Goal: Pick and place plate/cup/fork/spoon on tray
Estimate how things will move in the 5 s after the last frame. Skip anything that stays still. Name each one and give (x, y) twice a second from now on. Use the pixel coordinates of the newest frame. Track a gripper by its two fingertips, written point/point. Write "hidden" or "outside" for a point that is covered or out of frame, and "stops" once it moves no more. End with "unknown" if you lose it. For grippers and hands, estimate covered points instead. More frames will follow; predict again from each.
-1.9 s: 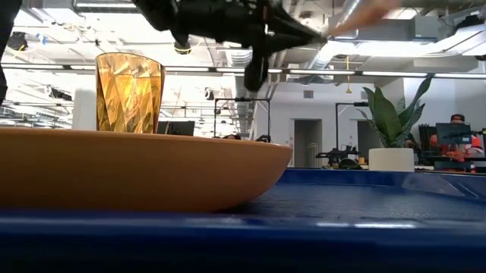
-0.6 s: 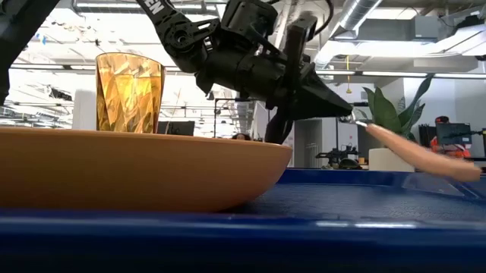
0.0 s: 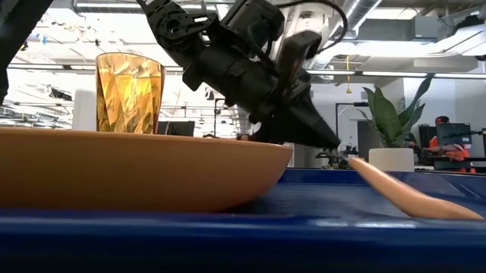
fork with peach handle: (406, 196) (393, 196) (396, 196) (406, 202) stops
robot's left gripper: (337, 146)/(337, 146) (330, 155)/(330, 155) (326, 160)/(330, 154) (320, 165)/(334, 146) (318, 115)/(328, 91) (283, 34)/(288, 11) outside outside outside (239, 23)/(245, 3) (237, 30)/(244, 10)
robot's right gripper: outside outside outside outside (362, 27)/(385, 51) (331, 102)/(353, 106) (330, 162)/(351, 161) (340, 183)/(355, 183) (346, 181)/(347, 181) (338, 147)/(338, 147) (367, 105)/(368, 105)

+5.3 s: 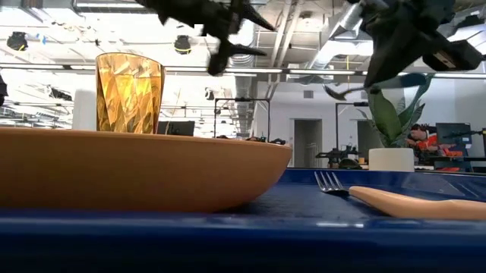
spoon with teal handle: (376, 86) (372, 81) (366, 78) (359, 74) (356, 72) (367, 57) (393, 83) (421, 121) (420, 150) (419, 174) (418, 177)
robot's left gripper: (264, 52)/(272, 31) (303, 67)/(312, 43) (303, 87)/(313, 65) (307, 83)/(314, 67) (312, 72)/(313, 71) (313, 69)/(313, 69) (323, 55)/(323, 55) (366, 84)/(366, 84) (371, 114)/(371, 114) (367, 150)/(367, 150) (366, 153)/(368, 151)
robot's right gripper: (369, 85)/(370, 86) (366, 79)/(366, 80) (358, 74)/(359, 75) (353, 73)/(354, 74) (351, 70)/(352, 71) (358, 61)/(370, 76) outside outside outside outside outside

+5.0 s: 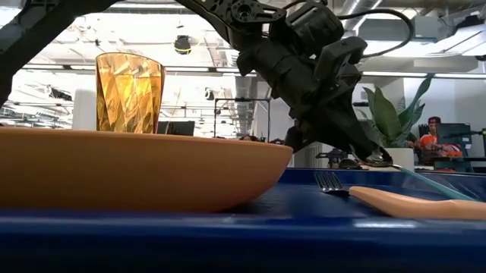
spoon with teal handle: (418, 177) (412, 180) (406, 190) stops
robot's left gripper: (366, 153)/(368, 151) (364, 156)/(372, 147) (353, 160)/(371, 139) (349, 52)/(358, 20) outside outside outside outside (124, 10)/outside (133, 33)/(123, 11) (135, 64)/(135, 45)
robot's right gripper: outside outside outside outside outside outside outside (394, 6)/(386, 29) (386, 44)/(379, 63) (385, 59)/(379, 76) (385, 60)/(379, 77)

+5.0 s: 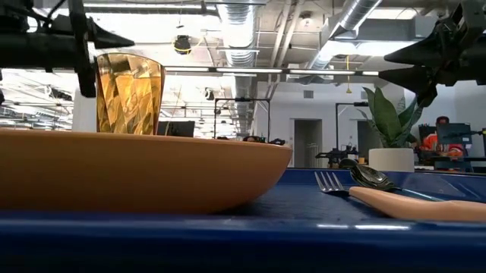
robot's left gripper: (135, 64)/(135, 45) (135, 88)/(138, 71) stops

